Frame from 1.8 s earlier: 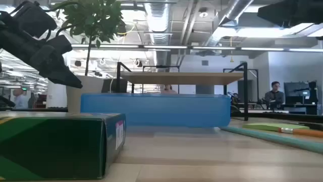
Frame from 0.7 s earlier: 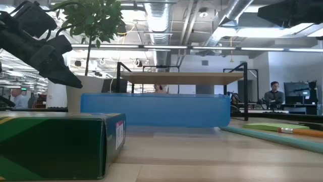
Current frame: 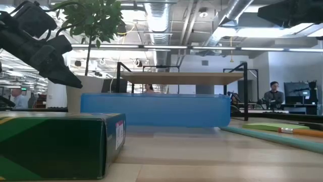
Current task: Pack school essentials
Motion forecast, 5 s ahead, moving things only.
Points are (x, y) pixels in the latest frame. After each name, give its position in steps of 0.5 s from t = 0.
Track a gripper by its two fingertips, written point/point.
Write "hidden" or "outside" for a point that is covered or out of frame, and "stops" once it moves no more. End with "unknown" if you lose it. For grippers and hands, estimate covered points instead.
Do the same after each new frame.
robot's right gripper: (258, 5)/(257, 11) (258, 5)/(258, 10) outside outside/(251, 6) (240, 25)/(244, 33) (283, 57)/(292, 64) outside outside outside outside outside

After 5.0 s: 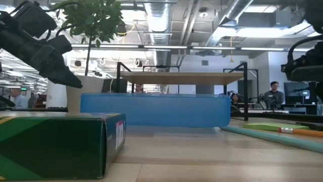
blue plastic pencil case: (155, 110) (155, 110) (155, 110) (155, 110) (155, 110) (160, 113) (165, 115) stops
red and black scissors: (315, 126) (308, 114) (239, 59) (196, 63) (178, 84) (177, 101) (181, 120) (182, 122) (182, 125) hidden hidden
robot's right gripper: outside outside (262, 52)/(263, 55) (197, 59)/(197, 61) (195, 92)/(194, 92) (189, 100)/(188, 100) (198, 121)/(196, 120) (198, 119)/(195, 117) (187, 78)/(186, 81) (222, 40)/(220, 47) outside/(213, 16)

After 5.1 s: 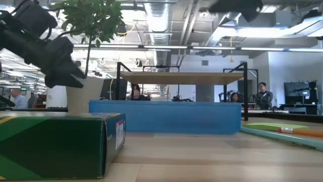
robot's left gripper: (83, 85)/(85, 77) (86, 80)/(93, 68) (88, 78)/(92, 66) (84, 60)/(87, 48) (52, 73)/(55, 62) (29, 83)/(28, 73) (5, 106)/(7, 106) outside outside (4, 105)/(4, 105) (86, 49)/(86, 48)
robot's right gripper: outside/(208, 5) outside outside (186, 0)/(187, 9) outside/(191, 4) outside/(189, 1) outside/(188, 2) outside/(188, 2) outside/(188, 3) outside/(188, 3) outside

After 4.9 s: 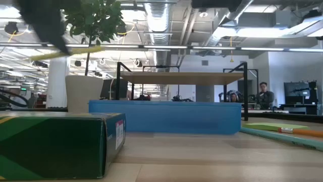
robot's left gripper: (70, 56)/(70, 56) (129, 62)/(128, 62) (149, 107)/(149, 107) (149, 111)/(147, 113) (137, 70)/(132, 71) (82, 51)/(73, 47) (50, 98)/(31, 99) (46, 112)/(23, 116) (41, 115)/(25, 118) (36, 125)/(23, 129) (44, 112)/(41, 113)

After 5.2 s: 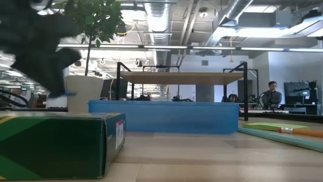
blue eraser: (63, 95) (117, 34) (132, 74) hidden hidden hidden hidden hidden hidden hidden hidden
robot's left gripper: (63, 95)/(60, 95) (116, 37)/(114, 35) (131, 74)/(129, 73) (134, 113)/(132, 114) (136, 111)/(131, 114) (139, 62)/(132, 59) (125, 11)/(116, 1) (123, 10)/outside (116, 28)/(106, 19) (109, 18)/(99, 9) (96, 13)/(84, 2)
robot's right gripper: outside outside outside outside outside outside outside outside (251, 30)/(252, 39) (309, 71)/(304, 78) outside

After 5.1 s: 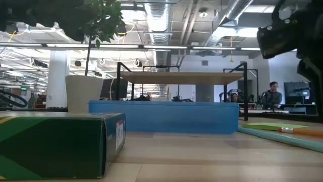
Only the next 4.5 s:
orange pencil: (308, 132) (308, 132) (307, 120) (261, 67) (197, 71) (175, 84) (169, 92) (167, 110) hidden hidden
robot's right gripper: outside outside outside (245, 52)/(245, 53) (158, 58)/(159, 59) (145, 86)/(145, 86) (146, 90)/(147, 90) (146, 89)/(147, 90) (166, 70)/(167, 73) (243, 16)/(239, 29)

